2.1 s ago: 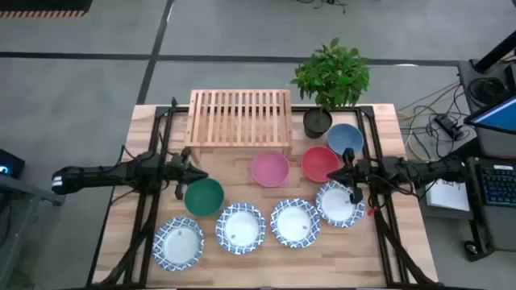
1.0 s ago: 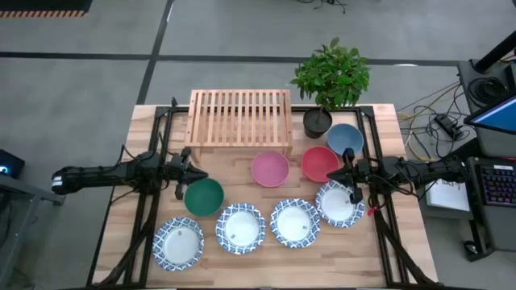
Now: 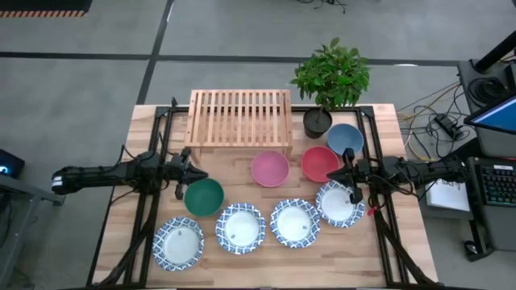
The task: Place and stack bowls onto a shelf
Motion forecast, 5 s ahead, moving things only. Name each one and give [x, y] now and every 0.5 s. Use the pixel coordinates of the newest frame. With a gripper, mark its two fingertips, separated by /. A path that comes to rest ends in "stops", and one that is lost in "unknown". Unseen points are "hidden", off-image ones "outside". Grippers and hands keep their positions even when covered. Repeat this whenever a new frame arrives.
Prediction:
robot's left gripper: [208, 176]/[208, 176] [208, 175]/[208, 175] [208, 175]/[208, 175] [208, 175]/[208, 175] [206, 168]/[206, 168] [199, 159]/[199, 159] [190, 160]/[190, 160] [196, 161]/[196, 161] [199, 143]/[199, 143] [197, 140]/[197, 140] [200, 150]/[200, 150]
robot's right gripper: [325, 177]/[325, 177] [325, 177]/[325, 177] [325, 177]/[325, 177] [325, 177]/[325, 177] [325, 177]/[325, 177] [331, 167]/[331, 167] [329, 164]/[329, 164] [309, 160]/[309, 160] [307, 158]/[307, 158] [297, 167]/[297, 167] [278, 173]/[278, 172]

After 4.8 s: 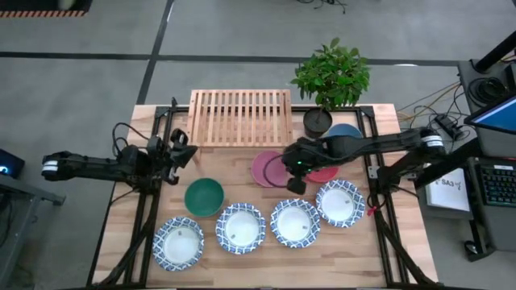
pink bowl: [270, 169] [264, 170] [267, 170] [269, 169] [270, 169] [269, 169] [269, 169] [270, 169] [260, 172] [242, 172] [250, 126]
robot's left gripper: [197, 148]/[197, 148] [204, 153]/[204, 153] [208, 159]/[208, 159] [208, 159]/[208, 159] [208, 159]/[208, 159] [209, 158]/[209, 158] [209, 159]/[209, 159] [208, 158]/[208, 158] [206, 155]/[206, 155] [202, 154]/[202, 154] [199, 154]/[199, 154]
robot's right gripper: [285, 170]/[285, 170] [271, 174]/[271, 174] [267, 175]/[267, 175] [254, 179]/[255, 175] [260, 190]/[261, 181] [254, 195]/[255, 186] [261, 193]/[262, 185] [265, 189]/[266, 182] [264, 190]/[264, 190] [247, 194]/[247, 194] [250, 148]/[250, 148]

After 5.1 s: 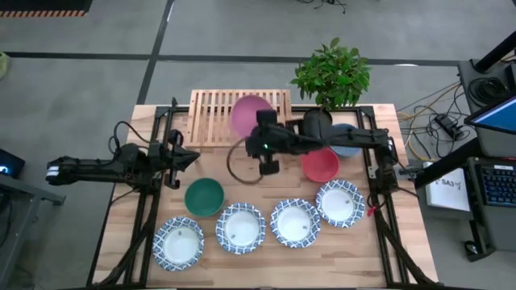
pink bowl: [252, 117] [261, 102] stops
robot's left gripper: [199, 154]/[199, 154] [199, 154]/[199, 154] [200, 154]/[200, 154] [200, 155]/[200, 155] [200, 155]/[200, 155] [203, 156]/[203, 156] [212, 167]/[212, 167] [239, 187]/[239, 187] [250, 202]/[250, 202] [247, 207]/[247, 210] [248, 202]/[247, 211]
robot's right gripper: [253, 141]/[253, 141] [261, 124]/[261, 124] [262, 125]/[262, 124] [262, 128]/[263, 122] [264, 122]/[265, 115] [267, 165]/[266, 158] [289, 186]/[288, 178] [298, 187]/[297, 180] [304, 193]/[303, 186] stops

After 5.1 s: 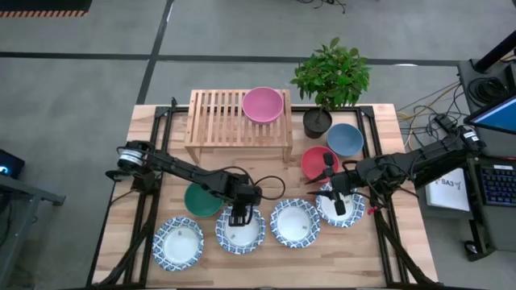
blue and white patterned dish: [240, 228] [242, 229] [238, 211] [222, 131] [205, 92] [211, 98] stops
robot's left gripper: [247, 202]/[246, 211] [248, 209]/[248, 209] [246, 205]/[246, 205] [192, 102]/[192, 102] [185, 80]/[185, 80] [195, 87]/[195, 87] [193, 90]/[197, 92] [200, 100]/[206, 105] [222, 128]/[225, 135] [230, 158]/[230, 165] [231, 161]/[232, 168]
robot's right gripper: [307, 192]/[305, 185] [307, 192]/[305, 185] [307, 192]/[305, 185] [307, 192]/[305, 185] [307, 192]/[305, 185] [306, 191]/[305, 183] [306, 191]/[305, 183] [306, 189]/[305, 182] [306, 189]/[305, 182] [300, 175]/[301, 169] [305, 177]/[307, 171]

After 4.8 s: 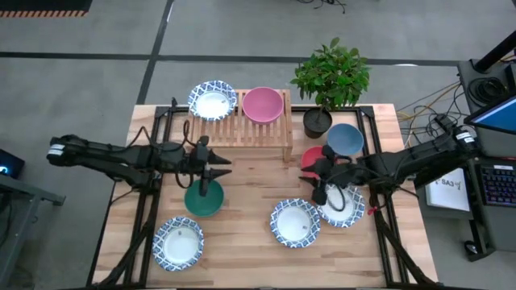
red bowl: [320, 164] [320, 164] [320, 164] [320, 164] [319, 164] [313, 165] [258, 164] [259, 106] [263, 96] [260, 105] [260, 105]
robot's right gripper: [299, 177]/[300, 171] [311, 182]/[315, 177] [306, 184]/[310, 179] [305, 180]/[308, 176] [307, 177]/[307, 177] [302, 184]/[302, 184] [266, 184]/[266, 184] [260, 127]/[260, 127] [267, 118]/[267, 118] [266, 120]/[265, 118] [268, 118]/[267, 111]

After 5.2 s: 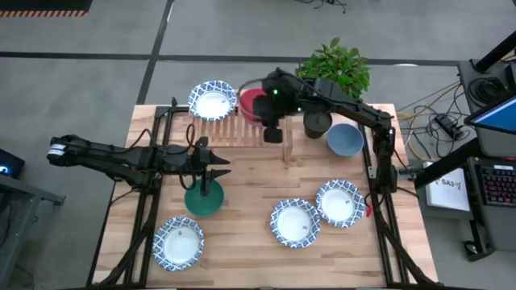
robot's left gripper: [230, 163]/[231, 170] [230, 164]/[231, 170] [230, 164]/[231, 170] [230, 164]/[231, 170] [230, 164]/[231, 170] [230, 166]/[230, 171] [235, 186]/[236, 190] [214, 199]/[217, 203] [211, 204]/[217, 212] [215, 207]/[220, 213] [222, 212]/[222, 212]
robot's right gripper: [255, 119]/[254, 114] [229, 110]/[229, 110] [229, 110]/[229, 110] [229, 109]/[229, 109] [231, 110]/[231, 110] [256, 130]/[256, 130] [293, 170]/[293, 170] [294, 177]/[294, 177] stops

